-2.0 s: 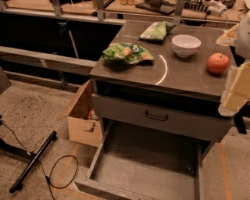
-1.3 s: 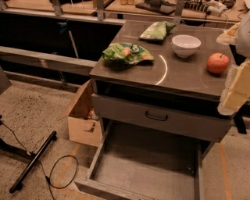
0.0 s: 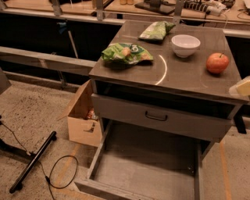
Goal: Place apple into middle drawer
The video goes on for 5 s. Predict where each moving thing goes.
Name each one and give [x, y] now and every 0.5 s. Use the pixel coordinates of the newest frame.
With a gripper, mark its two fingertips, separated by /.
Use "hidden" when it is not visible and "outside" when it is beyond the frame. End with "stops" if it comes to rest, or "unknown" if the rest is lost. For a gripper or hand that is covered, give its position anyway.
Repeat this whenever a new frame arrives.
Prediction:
red apple: [218, 63] [218, 63] [218, 63] [218, 63] [218, 63] [218, 63] [218, 63] [217, 63] [215, 61] [212, 59] [212, 64]
robot gripper: [230, 91]/[248, 77] [229, 81]/[245, 73] [227, 79]/[241, 71] [219, 71]/[233, 65] [214, 66]/[227, 61] [211, 64]/[222, 59] [205, 66]/[215, 61] [200, 66]/[211, 61] [201, 62]/[211, 58] [202, 57]/[211, 54] [203, 63]/[213, 57]

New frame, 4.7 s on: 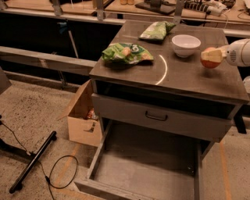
red apple: [211, 58] [212, 67] [212, 77] [212, 78] [209, 85] [201, 99] [187, 119] [165, 134] [154, 139] [150, 142] [154, 149]
robot gripper: [202, 56]/[211, 53] [203, 66]/[214, 59] [204, 76]/[218, 66] [204, 78]/[219, 66] [201, 85]/[216, 73] [194, 99]/[207, 87] [181, 120]/[192, 106] [159, 137]/[169, 120] [147, 144]/[158, 125] [143, 147]/[154, 128] [146, 154]/[157, 136]

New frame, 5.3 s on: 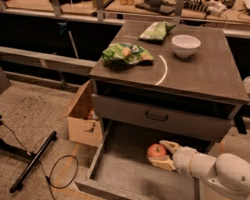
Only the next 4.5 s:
red apple: [157, 154] [156, 159] [152, 162] [150, 162] [149, 163] [150, 163] [153, 161] [153, 166] stops
robot gripper: [149, 159]/[160, 142] [148, 164]/[159, 148] [145, 167]/[155, 152] [142, 167]/[153, 154] [142, 168]/[153, 155] [142, 167]/[154, 154] [146, 164]/[157, 152] [153, 173]/[176, 148] [169, 178]/[196, 148] [187, 170]/[206, 151]

